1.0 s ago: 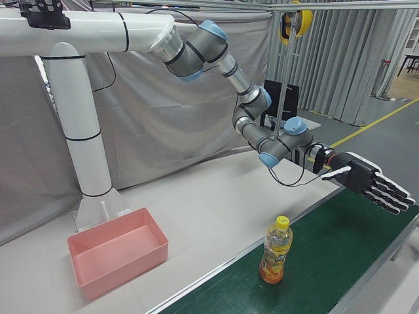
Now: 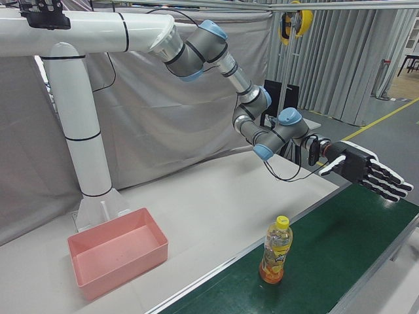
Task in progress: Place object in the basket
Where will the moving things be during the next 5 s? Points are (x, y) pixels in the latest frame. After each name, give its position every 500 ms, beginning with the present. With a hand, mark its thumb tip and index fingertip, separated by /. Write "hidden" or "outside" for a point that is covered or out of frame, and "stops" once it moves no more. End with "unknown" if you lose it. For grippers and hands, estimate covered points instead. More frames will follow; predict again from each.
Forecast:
yellow-capped drink bottle: (276, 252) (276, 252) (276, 252) (276, 252) (276, 252) (275, 252) (262, 249) (228, 239) (194, 230) (167, 223) (148, 221)
five-fingered robot hand: (320, 173)/(412, 188) (301, 188)/(392, 211) (282, 202)/(371, 235) (264, 216)/(351, 257) (251, 223)/(339, 269) (256, 231)/(311, 265) (254, 233)/(270, 250) (216, 224)/(227, 237) (178, 215)/(185, 224) (148, 209)/(150, 217) (127, 208)/(127, 219)

